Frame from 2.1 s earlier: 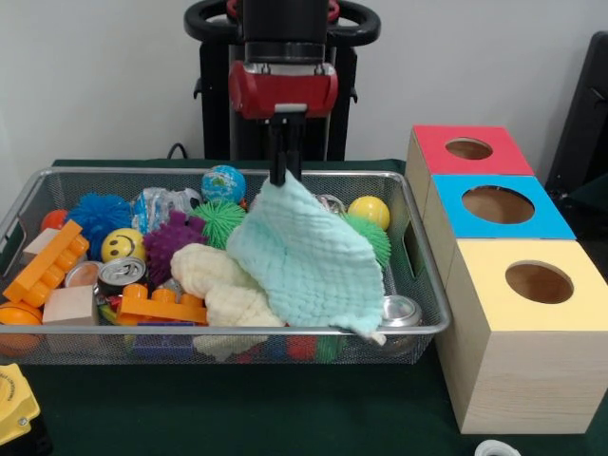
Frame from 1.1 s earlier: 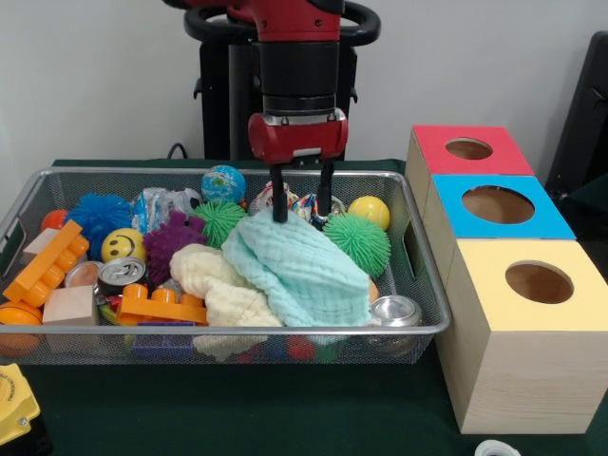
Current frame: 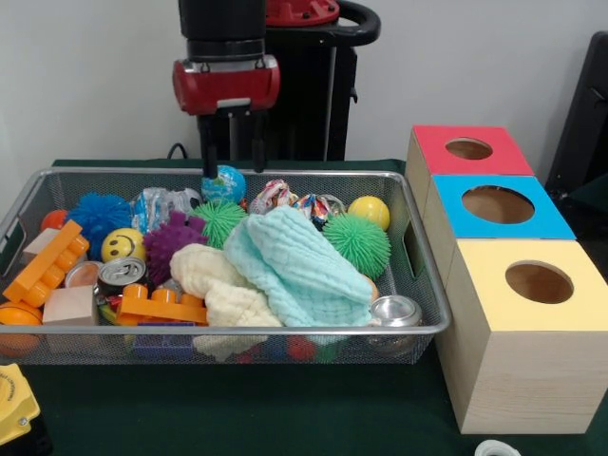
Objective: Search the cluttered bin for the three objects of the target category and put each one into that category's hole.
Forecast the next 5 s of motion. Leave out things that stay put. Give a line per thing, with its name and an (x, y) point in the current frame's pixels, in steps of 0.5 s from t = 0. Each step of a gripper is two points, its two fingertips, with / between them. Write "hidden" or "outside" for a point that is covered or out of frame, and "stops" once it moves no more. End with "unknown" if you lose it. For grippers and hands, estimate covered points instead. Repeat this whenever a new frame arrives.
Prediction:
gripper: (252, 171)/(217, 177) (209, 174)/(175, 183) (148, 180)/(113, 188) (141, 208)/(108, 217) (136, 205)/(104, 215) (142, 173)/(111, 183) (190, 161)/(163, 173) (211, 166)/(185, 179) (215, 168)/(189, 181) (204, 179)/(179, 192) (189, 189)/(164, 202)

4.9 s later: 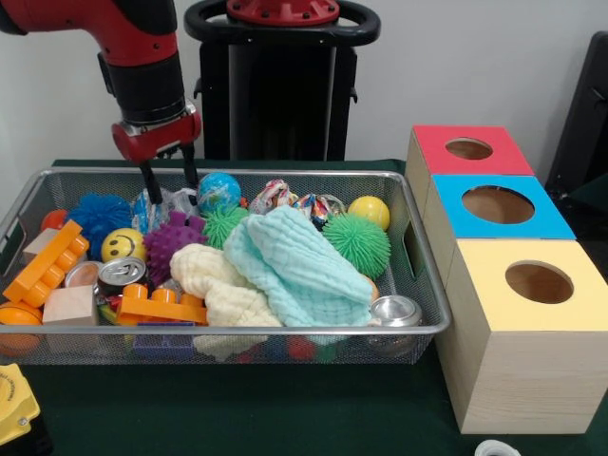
mint green cloth: (300, 273) (300, 273) (300, 273) (300, 273) (300, 273) (300, 273) (302, 273) (310, 280) (313, 282) (313, 282) (315, 290)
crushed clear plastic bottle: (163, 209) (163, 210) (159, 211) (153, 209) (132, 179) (139, 156) (194, 158) (254, 169) (288, 177) (298, 181) (286, 191)
purple spiky toy: (176, 246) (176, 247) (176, 248) (173, 248) (163, 230) (165, 217) (204, 216) (253, 219) (280, 222) (287, 224) (274, 238)
gripper: (190, 188)/(165, 202) (188, 203)/(163, 216) (186, 218)/(173, 224) (181, 222)/(173, 226) (160, 192)/(152, 195) (166, 155)/(156, 158) (219, 155)/(211, 158) (285, 166)/(278, 171) (326, 173)/(319, 179) (334, 176)/(327, 182) (323, 186)/(316, 192)

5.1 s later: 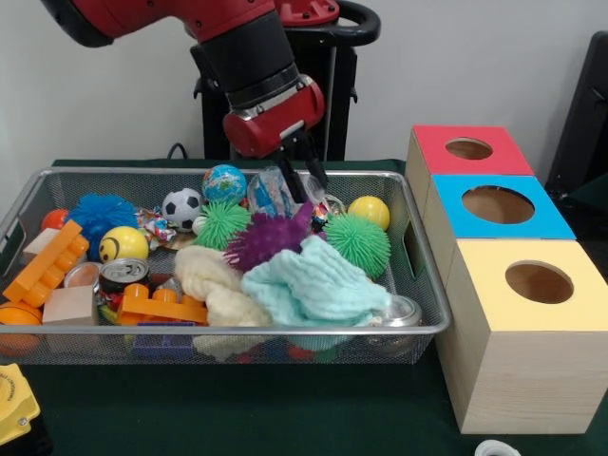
crushed clear plastic bottle: (282, 194) (257, 225) (200, 256) (171, 260) (85, 228) (61, 179) (138, 176) (174, 174) (209, 212) (219, 225) (219, 225)
purple spiky toy: (271, 241) (262, 276) (240, 328) (222, 327) (126, 294) (78, 253) (157, 243) (191, 239) (215, 252) (222, 256) (222, 256)
gripper: (319, 192)/(312, 197) (293, 223)/(285, 227) (248, 253)/(238, 257) (215, 262)/(204, 265) (136, 235)/(124, 238) (93, 180)/(80, 181) (174, 175)/(164, 178) (213, 173)/(205, 176) (244, 181)/(217, 194) (265, 191)/(240, 206) (262, 204)/(238, 218)

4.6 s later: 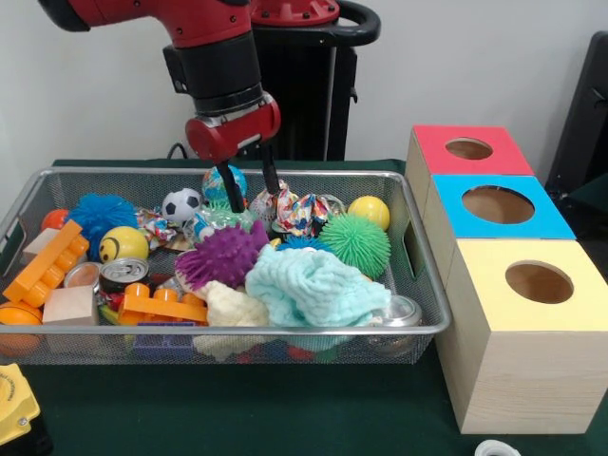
crushed clear plastic bottle: (219, 225) (219, 225) (219, 225) (219, 225) (220, 225) (222, 226) (232, 234) (247, 245) (237, 240) (229, 241) (234, 238)
purple spiky toy: (222, 256) (222, 256) (222, 256) (222, 256) (222, 256) (223, 257) (226, 259) (233, 264) (231, 277) (225, 289) (223, 286)
gripper: (270, 194)/(246, 209) (251, 207)/(226, 220) (221, 213)/(193, 225) (206, 210)/(178, 223) (209, 206)/(183, 220) (217, 203)/(191, 218) (232, 215)/(206, 231) (249, 227)/(223, 244) (237, 225)/(209, 242) (228, 223)/(198, 241) (236, 221)/(207, 239)

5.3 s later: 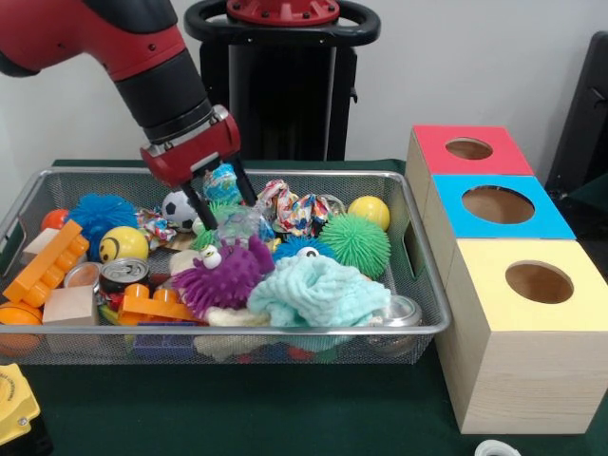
crushed clear plastic bottle: (242, 232) (257, 224) (255, 237) stops
gripper: (248, 210)/(220, 229) (255, 196)/(251, 199) (278, 202)/(278, 202) (296, 189)/(275, 206) (263, 195)/(234, 209) (255, 190)/(222, 195) (278, 176)/(247, 175) (286, 192)/(254, 187) (245, 225)/(210, 217) (230, 223)/(194, 214) (247, 197)/(214, 187)

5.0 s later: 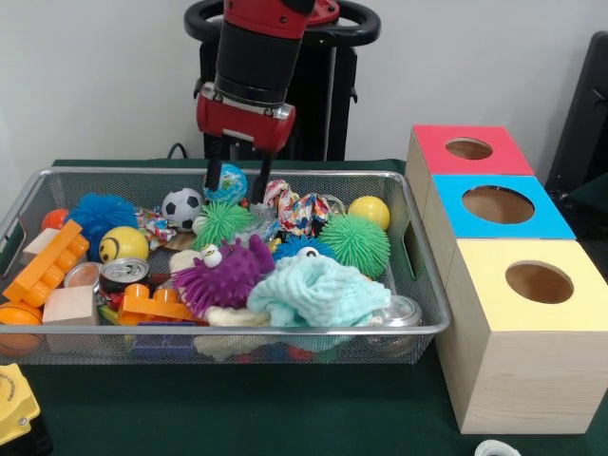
crushed clear plastic bottle: (255, 237) (255, 237) (255, 237) (255, 237) (255, 237) (252, 233) (245, 228) (247, 213) (262, 154) (327, 118) (428, 99)
gripper: (247, 197)/(214, 187) (255, 198)/(223, 189) (262, 197)/(231, 189) (279, 210)/(248, 202) (288, 222)/(257, 214) (281, 223)/(251, 214) (248, 230)/(230, 224) (238, 224)/(236, 223) (247, 154)/(244, 153) (310, 112)/(307, 112) (429, 91)/(426, 91)

